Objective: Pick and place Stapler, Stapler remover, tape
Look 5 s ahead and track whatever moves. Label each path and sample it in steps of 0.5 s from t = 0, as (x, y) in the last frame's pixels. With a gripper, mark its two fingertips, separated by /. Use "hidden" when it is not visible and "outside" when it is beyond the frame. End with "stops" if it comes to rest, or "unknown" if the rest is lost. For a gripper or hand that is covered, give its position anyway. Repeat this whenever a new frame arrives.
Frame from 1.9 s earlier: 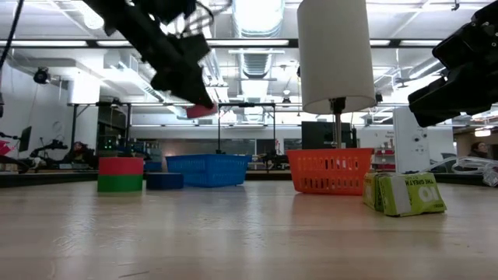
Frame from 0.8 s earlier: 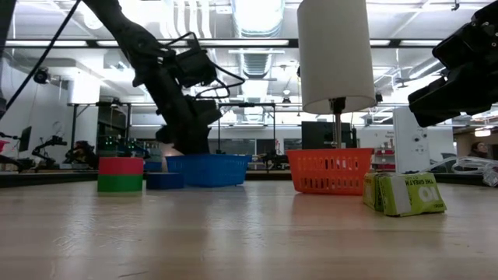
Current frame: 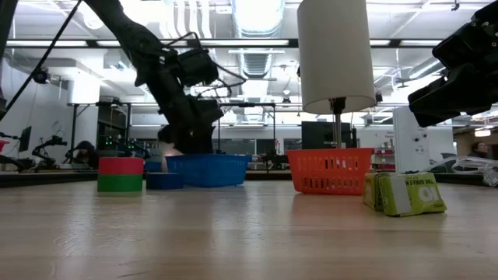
blue tape roll: (165, 180) (165, 180) (165, 180) (165, 180) (178, 169) (195, 154) (212, 139) hidden hidden hidden hidden
robot's left gripper: (206, 161)/(213, 160) (185, 128)/(187, 126) (163, 154)/(161, 153) (166, 181)/(163, 183) (167, 172)/(166, 172) (199, 122)/(199, 122) (217, 133)/(218, 133) (218, 160)/(220, 160) (218, 164)/(219, 163) (220, 163)/(221, 162) (221, 157)/(223, 155)

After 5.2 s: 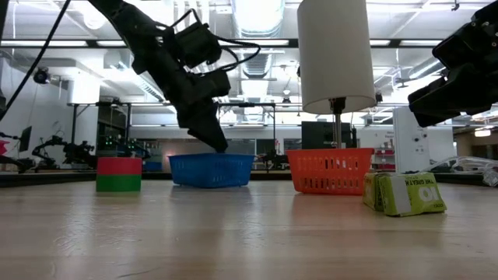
red tape roll: (119, 166) (119, 166) (119, 166) (119, 166) (119, 166) (120, 166) (124, 166) (128, 166) stops
green tape roll: (118, 183) (118, 183) (118, 183) (118, 183) (118, 183) (119, 183) (123, 183) (127, 183) (132, 183) stops
robot's left gripper: (222, 147)/(225, 145) (217, 165)/(220, 165) (215, 150)/(217, 149) (148, 134)/(149, 131) (115, 157)/(112, 153) (128, 158)/(126, 156) (135, 152)/(135, 152) (132, 147)/(132, 146) (135, 155)/(131, 151) (135, 156)/(128, 153) (130, 161)/(124, 160)

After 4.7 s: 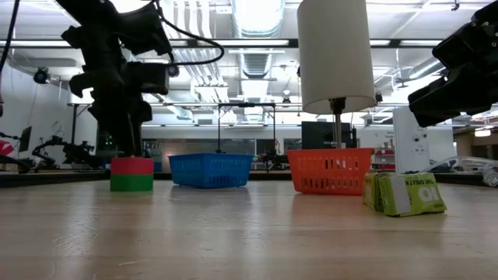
red tape roll: (132, 166) (127, 162) (128, 153) (128, 149) (169, 127) (204, 123) (203, 146) hidden hidden hidden hidden
green tape roll: (132, 183) (129, 178) (131, 170) (124, 177) (102, 186) stops
robot's left gripper: (138, 152)/(131, 150) (128, 167)/(123, 167) (129, 155)/(128, 154) (129, 149)/(127, 148) (182, 118)/(181, 118) (210, 125)/(210, 124) (204, 152)/(204, 152) (200, 161)/(201, 161) (196, 158)/(196, 158) (166, 123)/(164, 119) (123, 148)/(116, 145)

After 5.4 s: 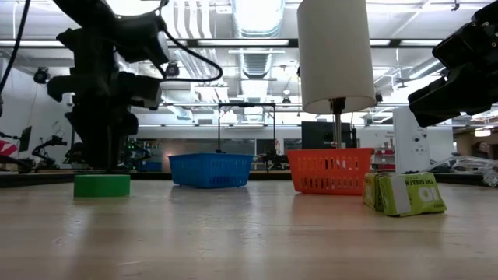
green tape roll: (102, 186) (106, 186) (132, 162) (174, 140) (208, 137) (216, 147) (216, 156) hidden hidden hidden hidden
robot's left gripper: (113, 167)/(106, 164) (125, 180)/(117, 178) (134, 180)/(132, 180) (209, 109)/(208, 109) (221, 117)/(222, 118) (217, 148)/(218, 149) (217, 153)/(217, 154) (215, 151)/(216, 153) (233, 111)/(236, 108) (292, 9)/outside (294, 22)/(291, 3)
robot's right gripper: (413, 109)/(412, 109) (413, 109)/(412, 109) (413, 109)/(413, 109) (413, 109)/(413, 109) (413, 109)/(413, 109) (413, 109)/(413, 109) (413, 109)/(413, 109) (413, 109)/(412, 109) (413, 109)/(413, 109) (412, 109)/(412, 109) (393, 49)/(393, 49)

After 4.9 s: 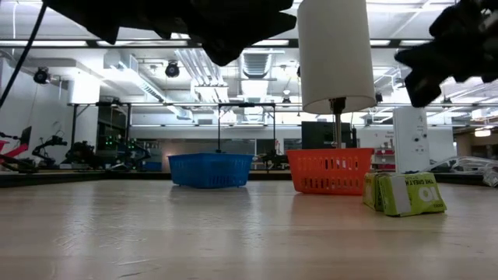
green staple box with white strip: (412, 194) (412, 194) (412, 194) (412, 194) (414, 194) (405, 169) (377, 107) (330, 67) (304, 48) (289, 40) (287, 41)
robot's left gripper: (294, 22)/(291, 3) (294, 23)/(292, 4) (291, 33)/(289, 16) (291, 31)/(287, 12) (289, 36)/(285, 17) (287, 40)/(284, 21) (287, 41)/(282, 26) (285, 43)/(279, 31) (287, 43)/(284, 32) (287, 47)/(286, 38) (287, 43)/(287, 39)
robot's right gripper: (395, 60)/(395, 60) (424, 19)/(424, 19) (397, 70)/(395, 72) (428, 141)/(407, 149) (450, 189)/(409, 189) (438, 213)/(419, 210) (393, 129)/(385, 133) (331, 77)/(329, 79) (311, 61)/(309, 64) (297, 51)/(296, 54) (293, 53)/(292, 56)

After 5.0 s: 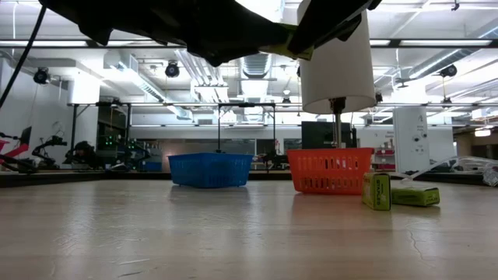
green staple box with white strip: (287, 41) (265, 66) (107, 64) (0, 61) hidden hidden hidden hidden hidden hidden hidden
green staple box: (412, 196) (412, 196) (412, 196) (412, 196) (412, 196) (412, 196) (412, 196) (411, 196) (406, 195) (400, 172) (355, 59)
robot's left gripper: (287, 43)/(287, 39) (266, 64)/(265, 61) (104, 54)/(96, 45) outside outside outside outside outside outside outside outside
robot's right gripper: (293, 53)/(292, 56) (316, 65)/(313, 70) (336, 93)/(331, 95) (352, 116)/(348, 116) (375, 149)/(373, 147) (403, 174)/(399, 171) (405, 181)/(404, 181) (414, 203)/(414, 200) (424, 211)/(419, 208) (432, 192)/(422, 191) (378, 73)/(368, 86)

